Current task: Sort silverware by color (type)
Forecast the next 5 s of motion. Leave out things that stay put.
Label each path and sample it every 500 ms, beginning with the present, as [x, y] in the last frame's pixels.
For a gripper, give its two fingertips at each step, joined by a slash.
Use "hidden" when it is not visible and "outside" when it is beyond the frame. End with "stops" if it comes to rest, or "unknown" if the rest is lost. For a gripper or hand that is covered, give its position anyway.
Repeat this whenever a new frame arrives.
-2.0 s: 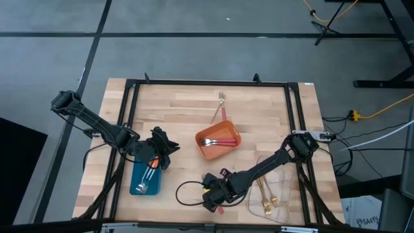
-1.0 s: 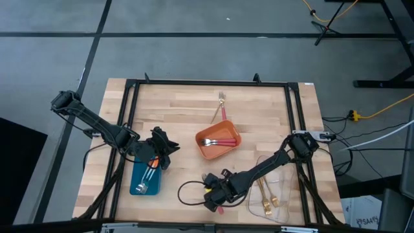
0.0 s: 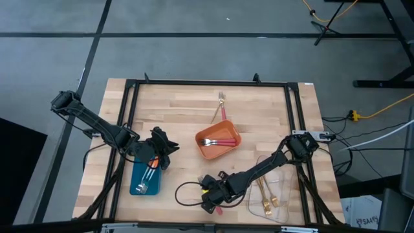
pink-handled fork: [210, 195] [212, 197] [214, 196] [216, 195] [219, 187] [223, 167] [225, 152] [220, 144] [219, 142] [221, 142] [223, 143]
robot's left gripper: [179, 145]/[180, 148] [179, 145]/[180, 148] [179, 145]/[179, 147] [178, 145]/[179, 147] [178, 144]/[179, 147] [175, 140]/[175, 143] [175, 134]/[176, 137] stops
robot's right gripper: [210, 195]/[211, 193] [211, 195]/[212, 193] [214, 190]/[215, 188] [215, 189]/[215, 189] [218, 189]/[218, 189] [225, 180]/[225, 180] [218, 138]/[218, 138] [212, 130]/[212, 130] [214, 137]/[214, 137] [220, 140]/[220, 140] [220, 141]/[220, 139]

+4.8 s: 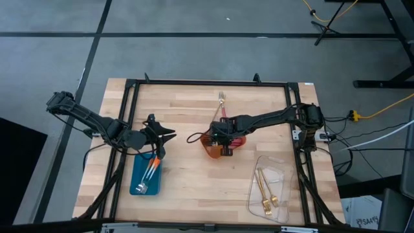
robot's right gripper: [220, 140]/[220, 140] [220, 142]/[220, 138] [218, 138]/[218, 133] [210, 100]/[212, 96] [220, 96]/[223, 95] [218, 103]/[221, 102] [217, 104]/[220, 103] [217, 109]/[220, 108] [217, 108]/[220, 107] stops

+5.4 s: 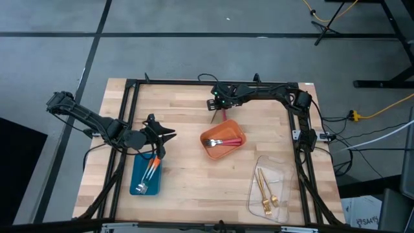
gold fork: [217, 110] [218, 110] [219, 109] [219, 108] [218, 110] [215, 115] [213, 120] [228, 150] [240, 172] hidden hidden
robot's right gripper: [217, 106]/[220, 106] [216, 109]/[219, 109] [217, 110]/[219, 109] [217, 109]/[217, 109] [215, 106]/[215, 106] [201, 96]/[201, 96] [206, 120]/[206, 120] [221, 159]/[221, 159] [247, 186]/[246, 186] [266, 196]/[266, 196] [274, 191]/[274, 191]

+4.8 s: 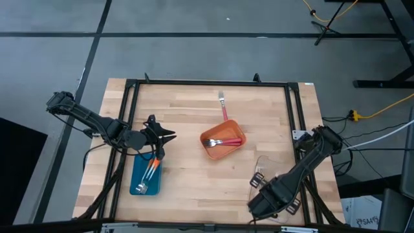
robot's right gripper: [273, 194]/[273, 194] [272, 186]/[272, 186] [267, 195]/[267, 195] [266, 193]/[266, 193] [263, 195]/[263, 195] [264, 194]/[264, 194] [265, 193]/[261, 192] [260, 196]/[257, 195] [250, 184]/[247, 182] [216, 146]/[215, 143] [215, 103]/[217, 101]

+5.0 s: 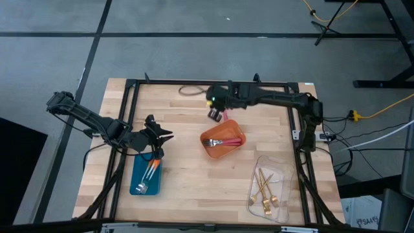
robot's right gripper: [215, 103]/[217, 101] [220, 101]/[222, 99] [223, 104]/[225, 102] [221, 105]/[223, 104] [222, 107]/[224, 106] [222, 108]/[224, 107] [214, 105]/[216, 103] [217, 105]/[219, 103] stops

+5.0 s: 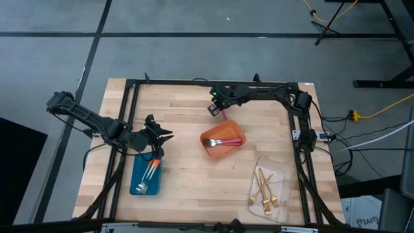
pink-handled fork: [220, 107] [221, 107] [222, 106] [223, 106] [223, 106] [217, 105] [199, 91] [191, 91] [197, 115] [211, 135] [222, 140]
robot's left gripper: [173, 133]/[174, 135] [173, 133]/[174, 135] [173, 133]/[174, 135] [173, 133]/[174, 135] [173, 133]/[174, 135] [173, 133]/[174, 135] [173, 133]/[174, 135] [173, 133]/[174, 136] [170, 133]/[171, 136] [157, 125]/[157, 128] [155, 128]/[155, 131]
robot's right gripper: [217, 105]/[219, 103] [220, 106]/[222, 105] [222, 108]/[224, 106] [223, 109]/[225, 108] [223, 108]/[223, 107] [217, 105]/[217, 105] [198, 91]/[198, 91] [184, 86]/[184, 86] [193, 114]/[193, 114] [213, 135]/[213, 135] [221, 140]/[221, 140]

